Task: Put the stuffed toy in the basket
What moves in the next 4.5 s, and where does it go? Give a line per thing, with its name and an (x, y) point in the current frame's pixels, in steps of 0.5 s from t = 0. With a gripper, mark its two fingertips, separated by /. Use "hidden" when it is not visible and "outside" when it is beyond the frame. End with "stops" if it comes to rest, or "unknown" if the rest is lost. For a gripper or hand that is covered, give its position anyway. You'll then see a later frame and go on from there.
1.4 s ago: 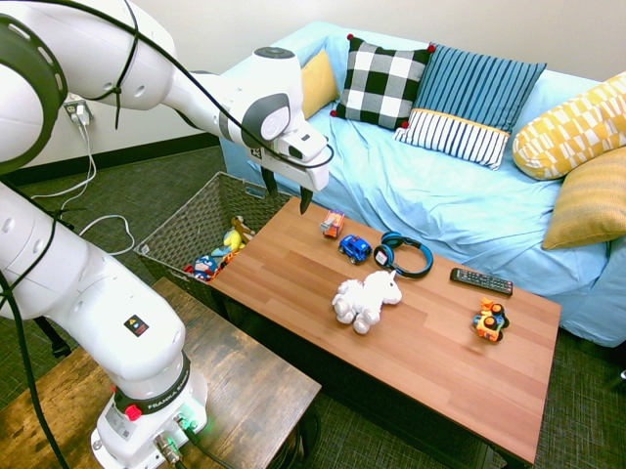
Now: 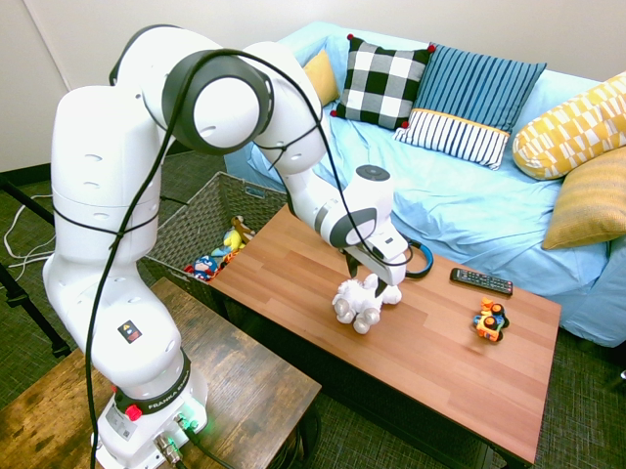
white stuffed unicorn: (366, 300) (366, 300) (368, 302) (365, 294) (359, 277) (320, 224) (267, 185) (227, 170) (210, 178) (201, 182)
gripper: (377, 294)/(355, 276) (386, 309)/(366, 290) (386, 311)/(365, 292) (382, 310)/(370, 299) (376, 293)/(372, 289) (329, 215)/(325, 212) (270, 181)/(266, 179) (236, 160)/(232, 159) (221, 178)/(217, 177) (211, 177)/(207, 176)

